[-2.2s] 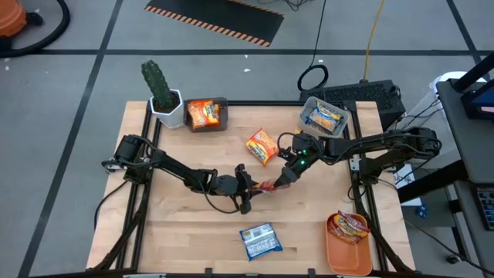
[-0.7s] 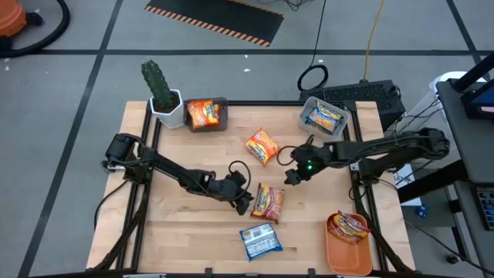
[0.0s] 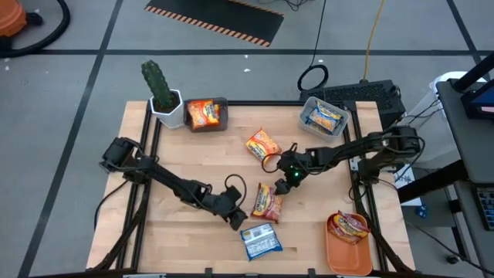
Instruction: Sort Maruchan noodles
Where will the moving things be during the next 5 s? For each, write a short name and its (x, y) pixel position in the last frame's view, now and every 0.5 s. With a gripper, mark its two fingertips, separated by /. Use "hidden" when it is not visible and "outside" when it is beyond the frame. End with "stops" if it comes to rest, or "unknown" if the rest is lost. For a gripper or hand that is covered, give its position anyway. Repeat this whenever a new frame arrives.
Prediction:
dark red noodle packet: (268, 203) (265, 206) (263, 208) (262, 211) (264, 209) (268, 195) (272, 182) (276, 179) (276, 180) (276, 182) (277, 177)
robot's left gripper: (246, 214)/(248, 217) (245, 206)/(247, 209) (249, 200)/(251, 203) (249, 199)/(251, 202) (251, 200)/(253, 202) (256, 197)/(259, 199) (262, 180)/(267, 189) (271, 175)/(273, 186) (275, 175)/(275, 186) (274, 179)/(274, 185) (274, 180)/(274, 184)
robot's right gripper: (275, 193)/(282, 188) (270, 202)/(274, 198) (270, 202)/(272, 200) (269, 204)/(270, 203) (270, 202)/(270, 202) (271, 188)/(271, 188) (275, 178)/(275, 178) (278, 175)/(278, 175) (276, 171)/(276, 171) (275, 164)/(274, 164) (280, 157)/(278, 157)

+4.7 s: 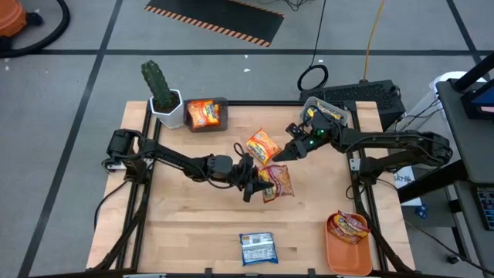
dark red noodle packet: (276, 183) (279, 171) (281, 162) (280, 164) (280, 164) (283, 163) (291, 166) (306, 181) (321, 202) (333, 225) (349, 233)
robot's left gripper: (273, 180)/(274, 185) (276, 167)/(276, 170) (276, 160)/(276, 162) (276, 161)/(276, 163) (276, 162)/(276, 165) (275, 160)/(276, 165) (274, 151)/(276, 156) (271, 150)/(272, 156) (240, 161)/(243, 169) (229, 176)/(233, 185) (222, 185)/(225, 195)
robot's right gripper: (273, 159)/(273, 159) (291, 150)/(290, 149) (290, 153)/(291, 152) (280, 158)/(281, 156) (279, 160)/(280, 159) (282, 158)/(282, 157) (291, 161)/(290, 160) (308, 174)/(307, 175) (322, 195)/(322, 197) (332, 217)/(333, 217) (347, 234)/(350, 231)

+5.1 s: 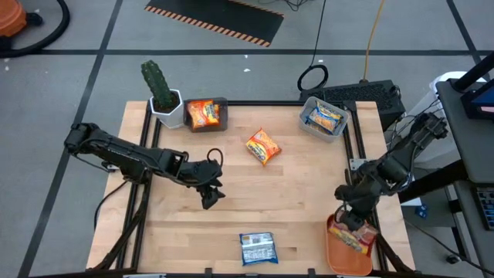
dark red noodle packet: (353, 233) (353, 232) (350, 233) (349, 244) stops
robot's left gripper: (222, 186)/(225, 196) (223, 185)/(227, 194) (224, 184)/(230, 192) (222, 184)/(229, 191) (221, 178)/(229, 184) (225, 168)/(232, 174) (224, 180)/(230, 187) (219, 196)/(224, 204) (214, 204)/(219, 213) (210, 205)/(215, 214) (209, 203)/(214, 213)
robot's right gripper: (351, 231)/(353, 227) (351, 227)/(353, 222) (348, 232)/(350, 226) (345, 230)/(347, 222) (335, 212)/(339, 205) (317, 207)/(320, 201) (289, 229)/(292, 224) (268, 235)/(267, 228) (273, 235)/(272, 228) (270, 236)/(268, 228) (272, 233)/(271, 225)

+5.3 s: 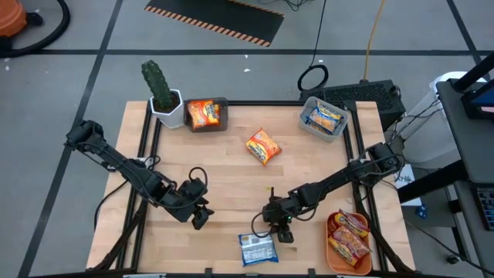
blue and white noodle packet: (259, 249) (258, 248) (255, 244) (254, 229) (252, 216) (252, 215) (253, 215) (254, 215) (255, 216) (255, 217) (262, 210)
robot's left gripper: (209, 203)/(214, 213) (208, 203)/(214, 213) (209, 203)/(214, 212) (212, 196)/(218, 205) (225, 187)/(231, 199) (239, 199)/(238, 216) (246, 213)/(244, 226) (246, 212)/(246, 218) (247, 211)/(247, 217) (247, 214)/(246, 220) (252, 207)/(252, 214)
robot's right gripper: (271, 232)/(269, 226) (271, 233)/(270, 233) (265, 227)/(265, 227) (258, 211)/(258, 211) (255, 202)/(255, 202) (253, 204)/(253, 204) (254, 204)/(254, 204) (253, 204)/(253, 204) (253, 204)/(253, 204) (255, 199)/(257, 194) (269, 184)/(271, 178)

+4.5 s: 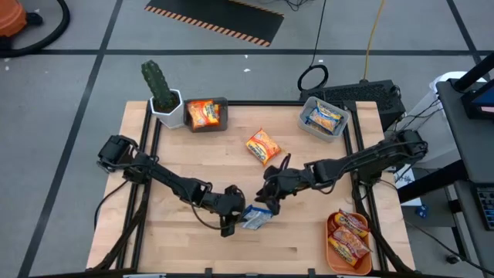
blue and white noodle packet: (255, 217) (262, 210) (263, 201) (264, 195) (264, 194) (263, 194) (266, 181) (269, 165) (290, 134) (311, 102) (318, 103)
robot's left gripper: (247, 214)/(246, 220) (252, 207)/(252, 214) (256, 197)/(256, 204) (257, 192)/(257, 199) (257, 193)/(257, 201) (258, 190)/(258, 198) (256, 178)/(258, 191) (238, 152)/(243, 166) (233, 139)/(241, 150) (231, 130)/(241, 138) (231, 130)/(241, 137)
robot's right gripper: (255, 199)/(257, 194) (269, 184)/(271, 178) (268, 193)/(270, 184) (266, 196)/(267, 181) (265, 198)/(265, 184) (265, 193)/(265, 188) (264, 186)/(264, 181) (270, 168)/(271, 164) (292, 117)/(294, 112) (313, 97)/(315, 90) (334, 97)/(337, 91)

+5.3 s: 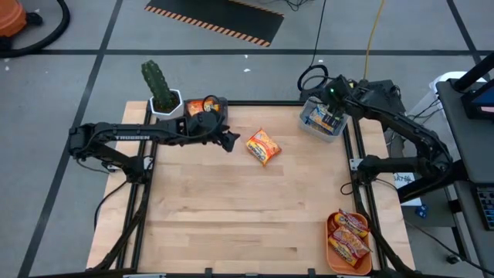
blue and white noodle packet: (319, 108) (317, 112) (316, 114) (317, 116) (321, 118) stops
robot's left gripper: (230, 127)/(240, 135) (229, 126)/(239, 133) (229, 126)/(239, 133) (233, 131)/(241, 139) (237, 147)/(243, 155) (238, 152)/(242, 163) (231, 157)/(235, 170) (232, 146)/(236, 159) (232, 142)/(237, 155) (232, 140)/(238, 152) (232, 133)/(237, 146)
robot's right gripper: (334, 104)/(337, 99) (336, 109)/(339, 104) (329, 110)/(333, 104) (321, 122)/(328, 114) (317, 123)/(326, 118) (303, 136)/(310, 134) (293, 149)/(296, 147) (306, 140)/(306, 140) (315, 133)/(315, 133) (321, 127)/(321, 127) (319, 123)/(319, 123)

